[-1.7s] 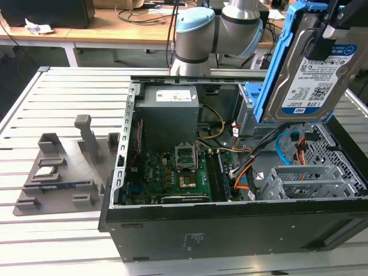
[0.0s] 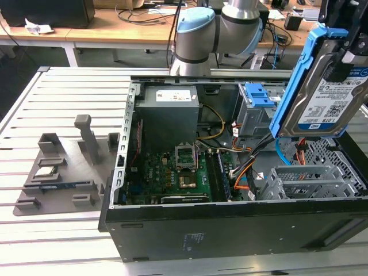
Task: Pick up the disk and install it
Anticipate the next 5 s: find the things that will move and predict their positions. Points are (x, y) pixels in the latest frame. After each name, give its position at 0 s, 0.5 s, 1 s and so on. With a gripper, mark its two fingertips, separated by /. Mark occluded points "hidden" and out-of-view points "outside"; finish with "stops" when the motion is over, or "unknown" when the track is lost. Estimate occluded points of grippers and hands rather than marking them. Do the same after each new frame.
hard disk in blue caddy: (327, 84) (330, 90) (332, 95) (335, 101) (337, 109) (338, 123) (340, 136) (339, 135) (338, 133) (337, 134) (337, 136)
black two-finger gripper: (334, 80)/(327, 70) (337, 86)/(330, 76) (340, 92)/(333, 82) (342, 98)/(335, 88) (344, 107)/(337, 97) (345, 122)/(338, 112) (346, 136)/(339, 126) (345, 135)/(338, 124) (343, 133)/(336, 122) (343, 135)/(336, 124) (343, 136)/(336, 126)

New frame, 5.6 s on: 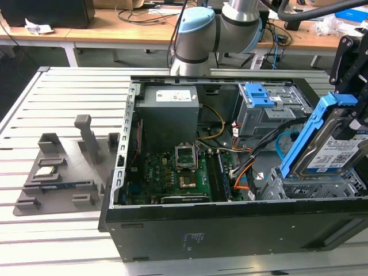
hard disk in blue caddy: (336, 138) (333, 141) (330, 144) (327, 147) (324, 151) (321, 154) (319, 157) (308, 172) (298, 186) stops
black two-finger gripper: (342, 139)/(335, 128) (338, 142)/(332, 131) (334, 145)/(328, 135) (330, 148)/(324, 138) (327, 151)/(321, 141) (324, 155)/(319, 145) (321, 158)/(316, 148) (321, 160)/(313, 146) (321, 161)/(312, 142) (316, 154)/(315, 150) (316, 154)/(315, 150)

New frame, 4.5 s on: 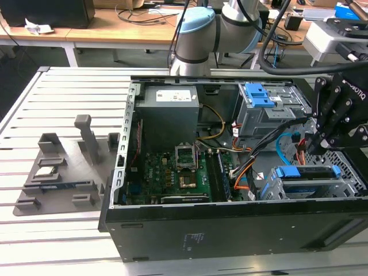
black two-finger gripper: (316, 154)/(315, 150) (316, 154)/(315, 150) (318, 152)/(316, 148) (321, 146)/(320, 143) (320, 141)/(318, 137) (318, 136)/(316, 132) (320, 137)/(315, 130) (319, 139)/(313, 129) (315, 141)/(310, 132) (314, 142)/(309, 134) (313, 142)/(310, 136)

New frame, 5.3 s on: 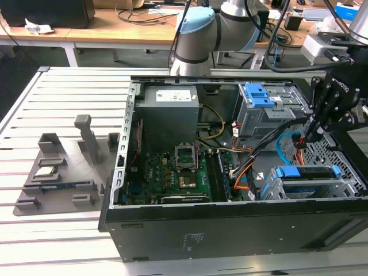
black power connector with red and orange wires: (311, 139) (315, 147) (319, 154) (320, 158) (321, 161) (321, 163) (321, 166) stops
black two-finger gripper: (312, 141)/(311, 137) (316, 149)/(315, 145) (321, 157)/(319, 153) (322, 160)/(320, 156) (322, 163)/(321, 159) (323, 166)/(321, 162) (323, 168)/(321, 164) stops

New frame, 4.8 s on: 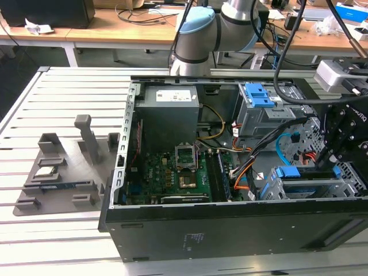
black two-finger gripper: (324, 168)/(323, 164) (324, 169)/(323, 165) (323, 167)/(322, 163) (323, 167)/(321, 163) (324, 168)/(322, 164) (324, 168)/(323, 164) (324, 168)/(323, 164) (324, 169)/(322, 165) (324, 169)/(323, 165) (327, 165)/(325, 160) (330, 160)/(328, 156)

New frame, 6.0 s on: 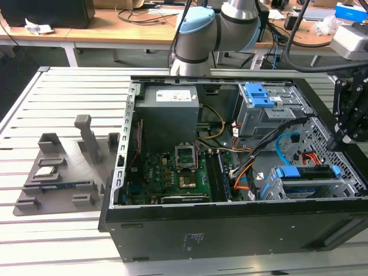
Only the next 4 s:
black two-finger gripper: (336, 151)/(334, 146) (338, 152)/(333, 145) (339, 154)/(333, 144) (337, 154)/(330, 143) (324, 149)/(317, 138) (311, 144)/(305, 133) (298, 139)/(292, 129) (297, 140)/(292, 132) (295, 141)/(292, 136)

